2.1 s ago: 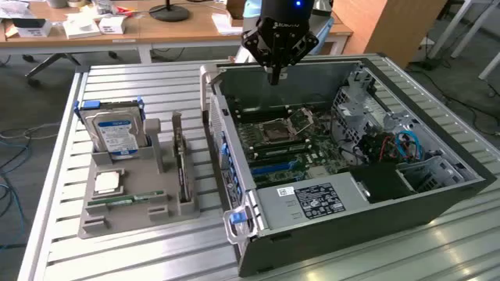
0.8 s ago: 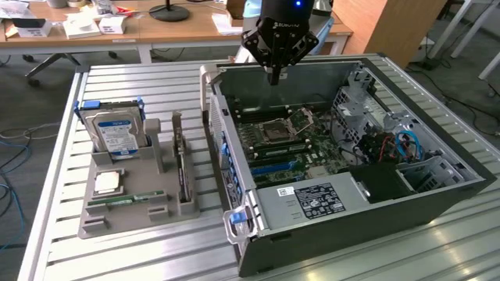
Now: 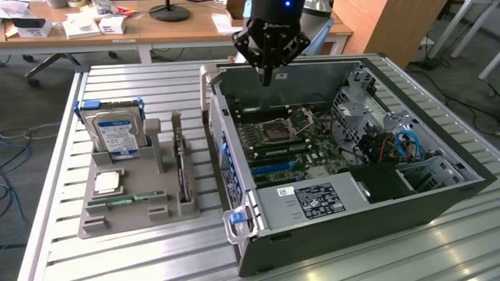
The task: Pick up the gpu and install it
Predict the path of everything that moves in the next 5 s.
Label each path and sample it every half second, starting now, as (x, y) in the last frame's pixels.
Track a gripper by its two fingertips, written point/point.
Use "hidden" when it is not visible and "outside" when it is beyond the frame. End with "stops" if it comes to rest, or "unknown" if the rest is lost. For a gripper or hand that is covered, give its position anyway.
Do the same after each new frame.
gripper: (265, 83)/(265, 83) (255, 84)/(255, 84) (245, 85)/(245, 85) (235, 86)/(235, 86) (223, 88)/(223, 88) (210, 90)/(210, 90) (197, 91)/(197, 91) (185, 93)/(184, 93) (178, 94)/(178, 94) stops

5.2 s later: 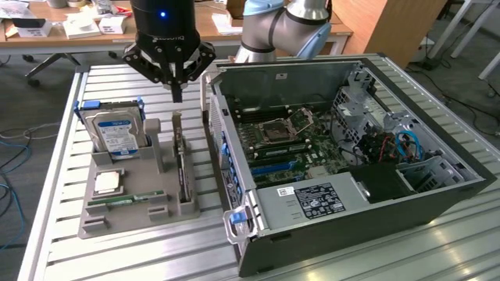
gripper: (179, 100)/(178, 100) (179, 106)/(178, 106) (177, 108)/(177, 108) (176, 110)/(176, 110) (172, 111)/(172, 111) (172, 111)/(172, 111) (172, 111)/(172, 111) (172, 111)/(172, 111) (179, 111)/(165, 112) (182, 110)/(162, 112) (182, 114)/(162, 115)

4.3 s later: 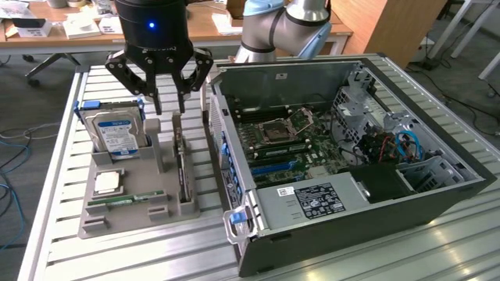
gripper: (182, 110)/(161, 112) (182, 112)/(162, 114) (183, 116)/(163, 118) (183, 120)/(163, 122) (184, 124)/(164, 126) (184, 128)/(165, 130) (184, 132)/(166, 133) (185, 135)/(166, 137) stops

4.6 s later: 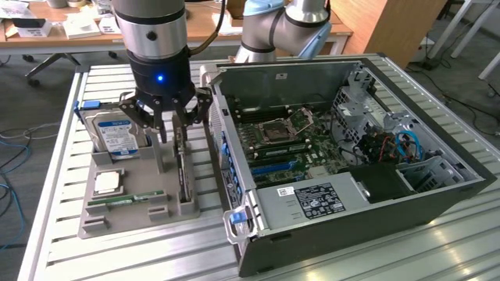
gripper: (185, 138)/(167, 140) (187, 138)/(165, 140) (188, 140)/(165, 142) (188, 142)/(165, 144) (188, 145)/(166, 147) (189, 148)/(167, 151) (189, 152)/(167, 154) (189, 154)/(168, 157) stops

